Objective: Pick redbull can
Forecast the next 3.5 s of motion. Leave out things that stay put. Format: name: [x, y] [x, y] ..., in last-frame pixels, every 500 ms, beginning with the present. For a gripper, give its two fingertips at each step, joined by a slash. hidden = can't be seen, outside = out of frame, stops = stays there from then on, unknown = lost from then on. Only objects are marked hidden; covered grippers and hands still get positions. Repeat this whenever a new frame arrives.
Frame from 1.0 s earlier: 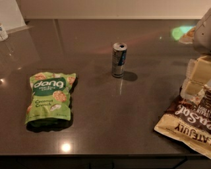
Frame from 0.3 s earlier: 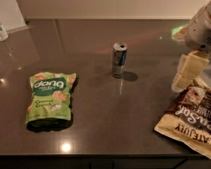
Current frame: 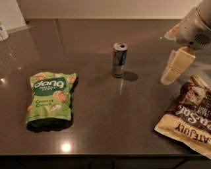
silver and blue Red Bull can: [119, 60] [119, 60] [119, 60] [119, 60] [119, 60] [119, 58] [119, 53] [123, 45]
robot gripper: [165, 82]/[166, 36] [147, 74]/[152, 34] [132, 71]/[139, 36] [125, 67]/[131, 39] [118, 63]/[123, 42] [114, 58]/[118, 42] [115, 50]/[119, 37] [119, 42]/[123, 28]

